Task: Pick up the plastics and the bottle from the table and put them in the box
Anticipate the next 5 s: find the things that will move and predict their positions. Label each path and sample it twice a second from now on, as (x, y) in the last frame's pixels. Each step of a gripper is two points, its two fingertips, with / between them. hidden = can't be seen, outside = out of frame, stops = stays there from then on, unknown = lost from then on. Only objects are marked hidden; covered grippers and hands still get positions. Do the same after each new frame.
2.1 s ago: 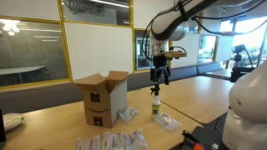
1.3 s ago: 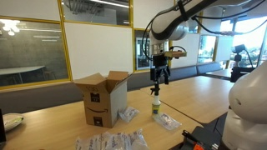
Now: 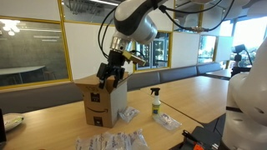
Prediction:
long strip of plastic air pillows: (112, 142) (112, 142) (112, 142) (112, 142) (112, 142) (112, 142) (113, 142) (114, 142) (113, 141) (112, 140) (118, 121)
gripper: (114, 87)/(102, 88) (112, 110)/(97, 116) (122, 127)/(107, 138) (131, 139)/(114, 148) (128, 142)/(110, 147) (130, 144)/(113, 148) (132, 147)/outside (132, 147)/(116, 148) (128, 148)/(117, 148) (122, 147)/(119, 147) (125, 133)/(123, 133)

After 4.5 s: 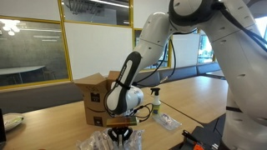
long strip of plastic air pillows: (111, 142) (117, 122) (123, 102) (128, 82) (121, 61) (112, 60) (103, 74) (105, 82) (107, 86) (109, 88) hidden
gripper: (123, 147)/(119, 148) (124, 134)/(122, 134) (133, 108)/(132, 108) (139, 78)/(138, 78) (133, 56)/(132, 56) (123, 57)/(122, 57) (112, 71)/(112, 71) (112, 82)/(110, 83) (117, 80)/(111, 81) (122, 71)/(115, 72) (133, 63)/(126, 65)

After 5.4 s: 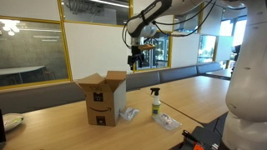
gripper: (140, 68)/(133, 70) (140, 84)/(131, 86) (139, 99)/(131, 101) (140, 108)/(133, 112) (143, 115)/(134, 118) (141, 113)/(130, 114) (140, 112)/(129, 111) (138, 112)/(127, 110) (137, 115)/(127, 113) (134, 116)/(128, 115) (133, 111)/(131, 110)

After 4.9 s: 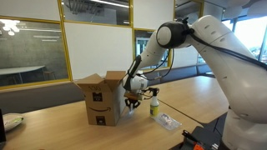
small plastic air pillow: (129, 111) (136, 102) (137, 89) (132, 72) (125, 60) (116, 57) (109, 68) (108, 77) hidden hidden hidden
gripper: (133, 112)/(130, 111) (139, 101)/(137, 101) (139, 89)/(138, 89) (134, 72)/(132, 72) (129, 55)/(127, 55) (119, 55)/(117, 54) (111, 66)/(109, 66) (112, 77)/(108, 76) (116, 77)/(106, 76) (130, 67)/(120, 68) (147, 53)/(137, 56)

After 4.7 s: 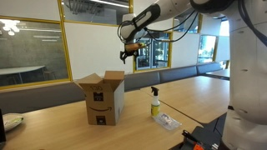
flat clear plastic air pillow: (168, 122) (168, 122) (168, 122) (168, 122) (168, 122) (168, 122) (168, 122) (168, 122) (167, 122) (167, 120) (169, 111)
gripper: (135, 61)/(125, 63) (153, 51)/(143, 54) (162, 59)/(151, 61) (163, 78)/(153, 80) (168, 95)/(159, 99) (170, 106)/(161, 110) (175, 118)/(167, 123) (175, 122)/(167, 127) (172, 122)/(164, 127) (168, 122)/(165, 124) (171, 114)/(169, 115)

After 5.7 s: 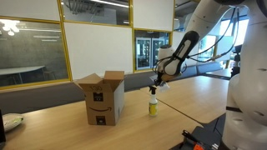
flat clear plastic air pillow: (160, 84) (140, 63) (122, 56) (117, 66) (112, 76) (108, 82) hidden hidden hidden hidden hidden
gripper: (162, 86)/(160, 87) (142, 65)/(141, 66) (124, 60)/(122, 60) (113, 69)/(112, 69) (109, 81)/(107, 82) (113, 82)/(105, 82) (117, 74)/(107, 74) (132, 62)/(122, 64) (144, 63)/(134, 66) (152, 75)/(143, 79) (159, 85)/(150, 88)

